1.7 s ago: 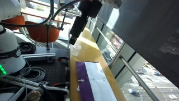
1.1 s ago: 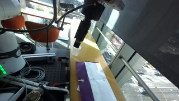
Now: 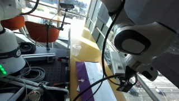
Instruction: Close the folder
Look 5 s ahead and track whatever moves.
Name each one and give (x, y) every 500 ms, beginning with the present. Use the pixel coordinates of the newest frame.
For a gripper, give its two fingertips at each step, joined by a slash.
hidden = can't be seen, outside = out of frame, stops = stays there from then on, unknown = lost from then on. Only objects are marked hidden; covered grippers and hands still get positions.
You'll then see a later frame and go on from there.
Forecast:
gripper: (118, 89)/(115, 76) outside/(115, 91) outside/(111, 94) outside/(109, 98) outside/(108, 98) outside/(109, 97) outside/(110, 100) outside outside/(116, 100) outside/(113, 99) outside/(113, 95)

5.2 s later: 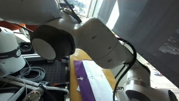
purple folder with white pages: (92, 79) (92, 79) (92, 79) (91, 78) (93, 85) (94, 92) (96, 100) (105, 99) (107, 92) (101, 86) (99, 87)
gripper: outside/(113, 93) outside/(111, 93) outside/(110, 91) (112, 97)/(111, 93) (114, 95)/(114, 95) (123, 99)/(123, 99) outside (136, 91)/(136, 91) (119, 75)/(119, 74) (106, 68)/(106, 68) (107, 70)/(104, 67)

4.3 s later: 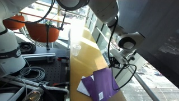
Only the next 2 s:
purple folder with white pages: (102, 86) (100, 86) (98, 87) (96, 88) (96, 88)
gripper: (110, 68)/(110, 68) (103, 70)/(102, 68) (115, 67)/(108, 61) (119, 65)/(112, 57) (116, 60)/(111, 51)

